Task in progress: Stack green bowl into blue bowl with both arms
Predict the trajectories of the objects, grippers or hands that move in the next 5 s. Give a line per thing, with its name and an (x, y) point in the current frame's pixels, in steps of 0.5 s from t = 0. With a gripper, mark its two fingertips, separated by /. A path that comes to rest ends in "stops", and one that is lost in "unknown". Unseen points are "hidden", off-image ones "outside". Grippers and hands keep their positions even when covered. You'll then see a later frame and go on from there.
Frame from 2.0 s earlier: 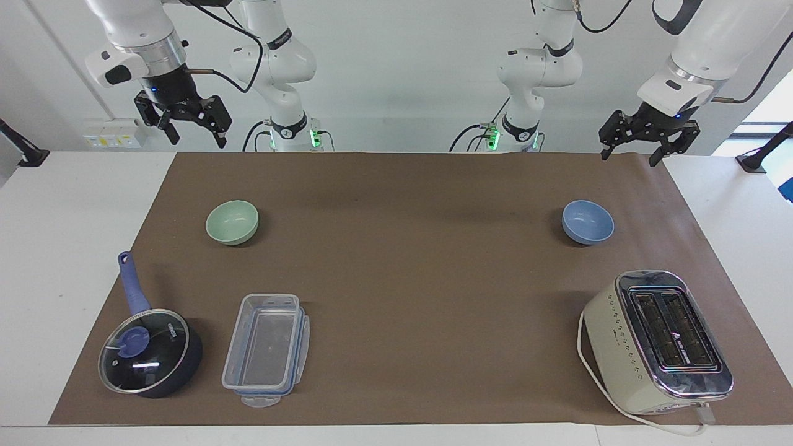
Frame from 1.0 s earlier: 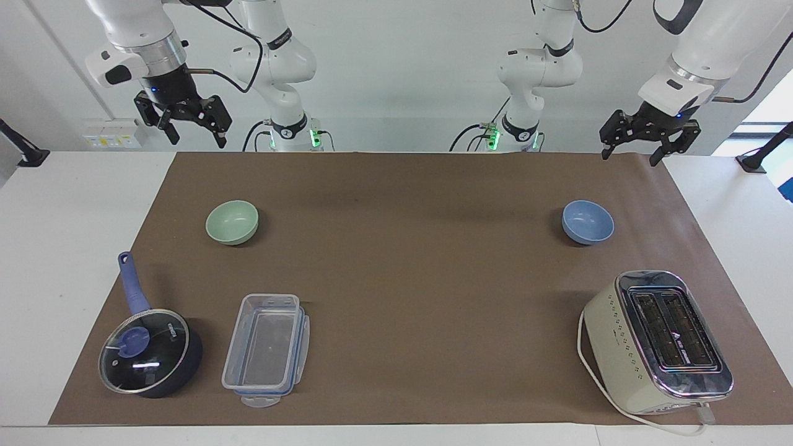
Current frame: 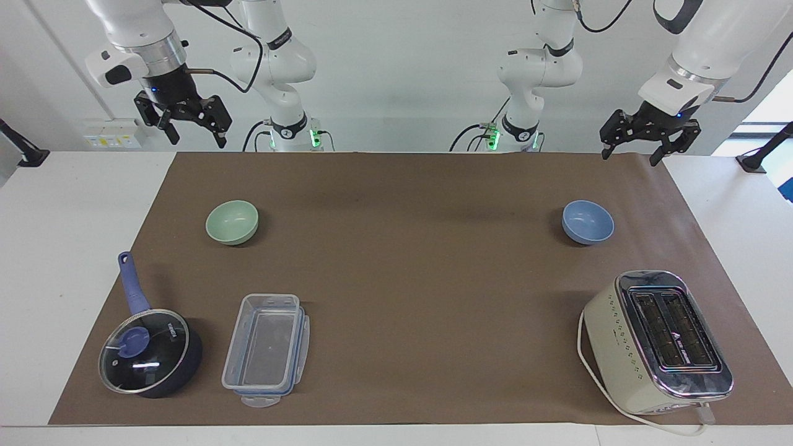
robot's left gripper: (608, 156)/(653, 162) (608, 156)/(652, 162) (607, 155)/(651, 160) (608, 154)/(652, 160) (617, 156)/(661, 161) (639, 161)/(683, 166) (643, 181)/(682, 188) (637, 190)/(673, 198) (625, 195)/(659, 203) (618, 200)/(651, 208) (607, 218)/(630, 223)

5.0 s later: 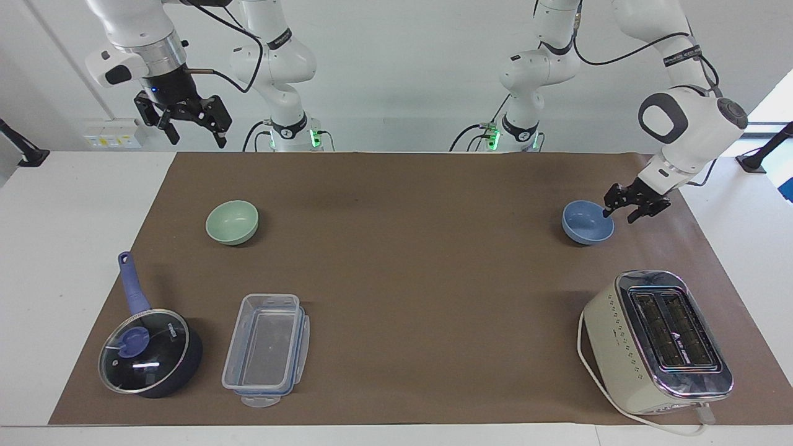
blue bowl: (587, 222) (587, 222) (589, 224) (588, 214) (568, 212) (451, 209) (431, 214) (407, 220) stops
robot's left gripper: (607, 218)/(629, 223) (603, 229)/(622, 232) (610, 231)/(611, 231) (611, 221)/(612, 221) (546, 218)/(548, 218) (470, 212)/(471, 212) (436, 219)/(438, 219) (428, 224)/(429, 224) (418, 222)/(432, 222) (442, 210)/(475, 213) (519, 186)/(556, 192)

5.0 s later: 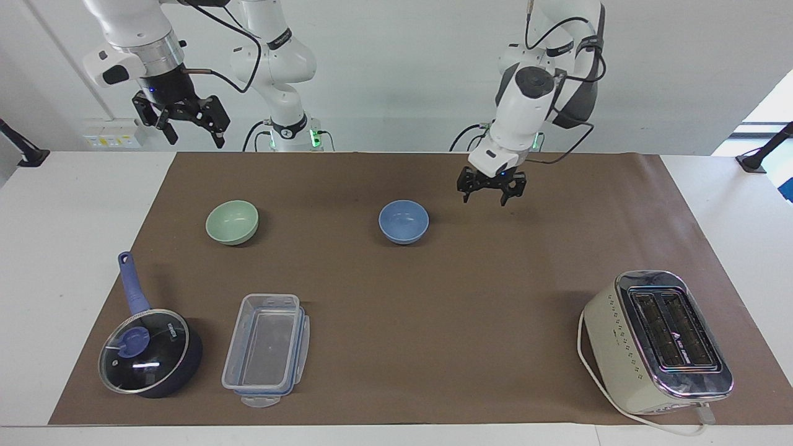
green bowl: (232, 222) (232, 222) (232, 222) (232, 222) (232, 222) (234, 226) (246, 216) (279, 206) (331, 205) (388, 206) (403, 208)
robot's left gripper: (526, 185)/(563, 190) (599, 160)/(643, 164) (614, 157)/(660, 162) stops
robot's right gripper: (177, 147)/(221, 149) (186, 170)/(227, 171) (183, 198)/(221, 198) (193, 222)/(228, 222) (197, 230)/(229, 230) (210, 233)/(217, 233) (204, 221)/(206, 221) (274, 211)/(276, 210) (352, 209)/(354, 208) (370, 211)/(372, 211) (377, 216)/(379, 215)

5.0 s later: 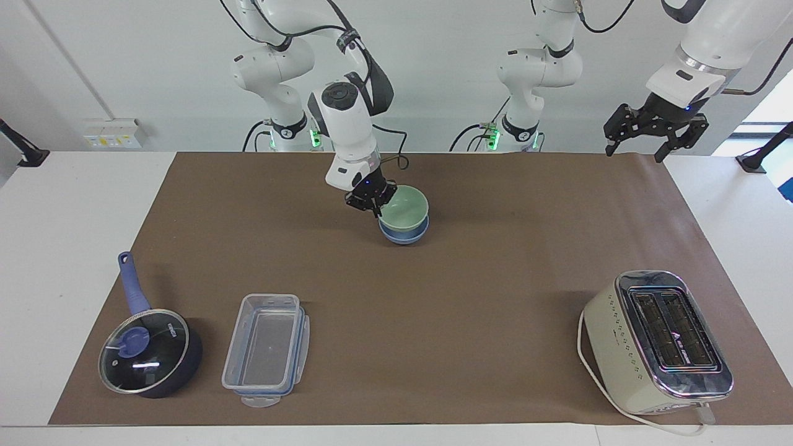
robot's right gripper: (377, 215)/(379, 215) (378, 221)/(379, 220) (379, 220)/(381, 220) (380, 222)/(382, 221) (382, 222)/(384, 221) (378, 225)/(388, 222) (364, 220)/(396, 210) (319, 212)/(356, 205) (242, 183)/(283, 182) (184, 156)/(224, 161) (173, 146)/(217, 150)

